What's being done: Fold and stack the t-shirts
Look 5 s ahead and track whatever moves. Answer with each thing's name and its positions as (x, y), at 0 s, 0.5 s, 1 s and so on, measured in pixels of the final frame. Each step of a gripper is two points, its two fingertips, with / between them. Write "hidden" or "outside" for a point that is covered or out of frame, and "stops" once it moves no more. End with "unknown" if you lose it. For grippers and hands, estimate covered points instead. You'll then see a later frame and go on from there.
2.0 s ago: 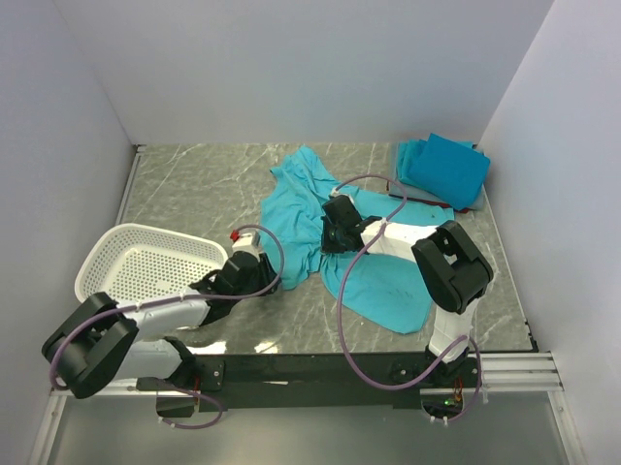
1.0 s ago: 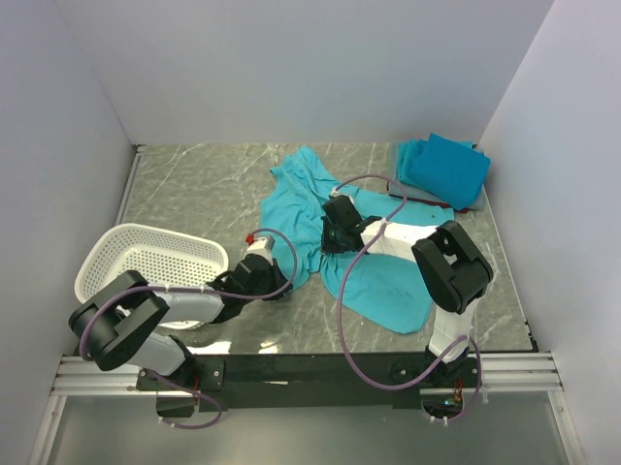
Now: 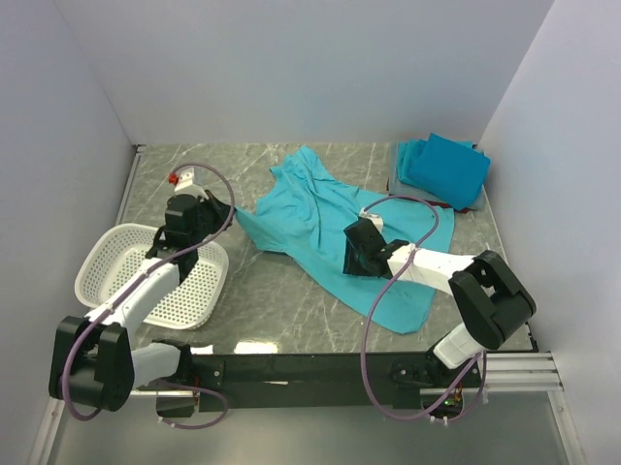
robot's right gripper: (346, 268)/(357, 269) (335, 250)/(346, 251) (353, 278)/(365, 281) (375, 320)/(387, 324) (388, 327)/(399, 334) (391, 325)/(402, 332) (389, 320)/(398, 326) (389, 311)/(389, 311) (388, 310)/(395, 314) (388, 327)/(395, 330) (385, 335)/(394, 340)

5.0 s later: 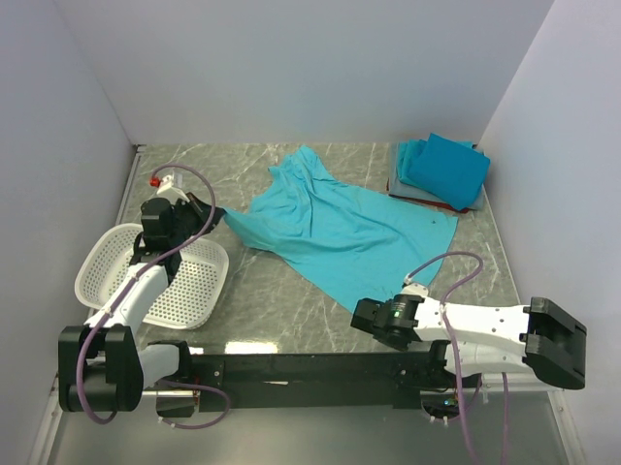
turquoise t-shirt: (345, 238) (345, 238) (346, 238) (346, 238) (342, 240) (335, 244) (335, 242) (335, 236) (335, 230) stops
robot's left gripper: (223, 210)/(223, 210) (222, 210)/(222, 210) (222, 210)/(222, 210) (239, 221)/(239, 221) (224, 237)/(224, 237) (218, 250)/(218, 250) (232, 228)/(232, 228) (246, 201)/(246, 201) (257, 181)/(257, 181) (264, 172)/(264, 172) (251, 164)/(272, 155)
robot's right gripper: (385, 336)/(394, 340) (386, 337)/(391, 340) (390, 333)/(390, 333) (388, 318)/(388, 318) (389, 328)/(389, 328) (391, 341)/(391, 341) (389, 322)/(389, 322) (405, 304)/(405, 304) (422, 294)/(422, 294) (428, 291)/(428, 291) (422, 263)/(433, 268)

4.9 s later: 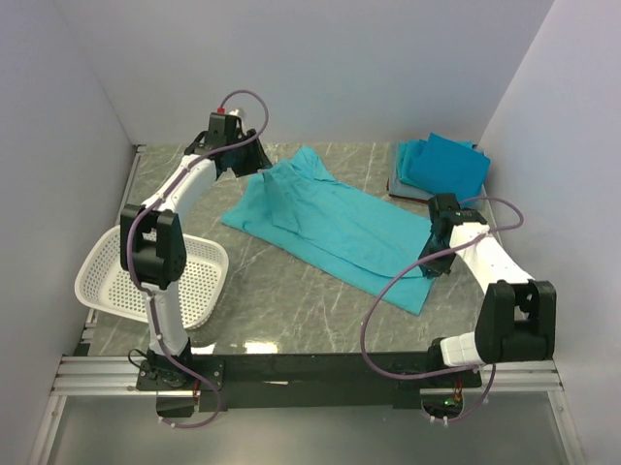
robot's left gripper: (258, 170)/(270, 165) (223, 187)/(244, 176) (213, 203)/(233, 195) (218, 221)/(237, 215) (223, 225)/(232, 223) (228, 223)/(228, 223) (218, 222)/(218, 222) (206, 219)/(215, 216) (241, 199)/(261, 192) (256, 225)/(269, 221) (263, 217)/(272, 215)
robot's right gripper: (426, 275)/(428, 276) (422, 268)/(435, 276) (418, 292)/(432, 300) (413, 299)/(427, 307) (409, 306)/(424, 314) (404, 309)/(416, 314) (404, 311)/(415, 316) (399, 301)/(412, 306) (388, 258)/(402, 262) (393, 249)/(407, 255) (392, 248)/(406, 255)

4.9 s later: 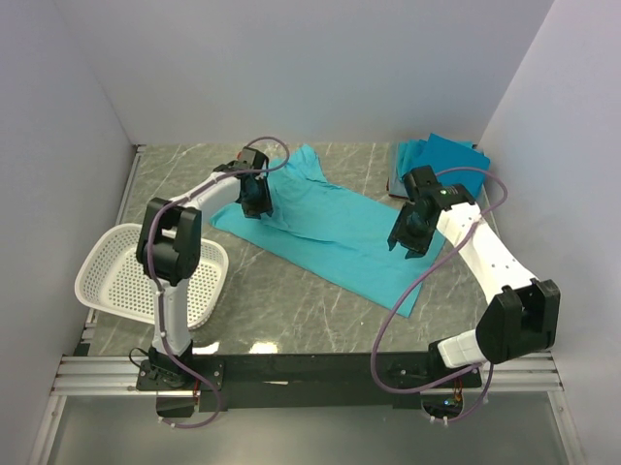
turquoise t-shirt: (329, 231) (329, 231) (329, 231) (329, 231) (329, 231) (329, 231) (329, 231) (328, 231) (325, 234) (320, 246) (318, 255)
robot's left gripper: (262, 218)/(271, 215) (267, 221)/(276, 219) (261, 229)/(270, 227) (273, 220)/(273, 220) (293, 212)/(293, 212) (301, 209)/(304, 208) (296, 206)/(312, 201) (259, 198)/(276, 189) (248, 212)/(265, 203) (240, 225)/(258, 216) (234, 233)/(253, 224)
robot's right gripper: (392, 249)/(406, 256) (393, 252)/(407, 258) (393, 256)/(406, 263) (394, 256)/(407, 262) (394, 261)/(408, 267) (394, 262)/(407, 268) (389, 255)/(402, 260) (377, 247)/(390, 252) (376, 263)/(388, 268) (371, 281)/(383, 287) (379, 279)/(392, 285)

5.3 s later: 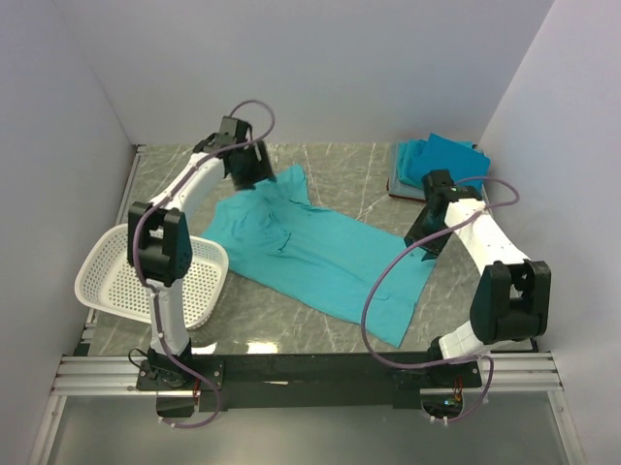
robot's left gripper: (256, 188)/(276, 181) (286, 178)/(301, 172) (295, 175)/(309, 169) (295, 173)/(312, 167) (297, 174)/(310, 170) (299, 176)/(306, 174) (305, 178)/(305, 178) (304, 177)/(304, 177) (295, 159)/(295, 159) (283, 173)/(283, 173) (265, 186)/(265, 186)
robot's right gripper: (409, 251)/(422, 259) (441, 250)/(452, 258) (438, 250)/(448, 257) (433, 246)/(442, 253) (432, 249)/(440, 255) (436, 251)/(437, 252) (435, 250)/(435, 250) (435, 246)/(435, 246) (440, 225)/(440, 225) (430, 229)/(430, 229) (427, 237)/(427, 237)

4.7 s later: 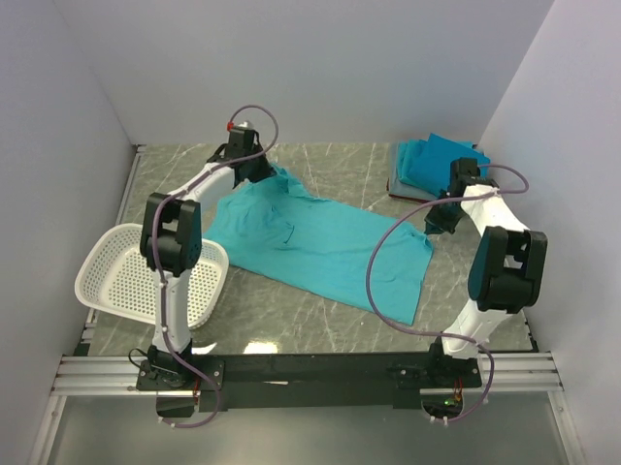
robot's left gripper: (275, 173)/(275, 173) (255, 204)/(259, 201) (242, 206)/(254, 198) (245, 216)/(252, 211) (248, 219)/(252, 215) (251, 214)/(251, 214) (240, 197)/(240, 197) (230, 185)/(230, 185) (227, 180)/(227, 180) (223, 195)/(224, 194) (216, 189)/(227, 177)
robot's right gripper: (427, 232)/(427, 232) (422, 249)/(422, 249) (420, 253)/(420, 253) (420, 256)/(420, 256) (420, 256)/(420, 256) (421, 255)/(421, 255) (423, 257)/(423, 257) (425, 261)/(425, 261) (428, 264)/(428, 264) (427, 272)/(428, 272) (426, 253)/(436, 259)

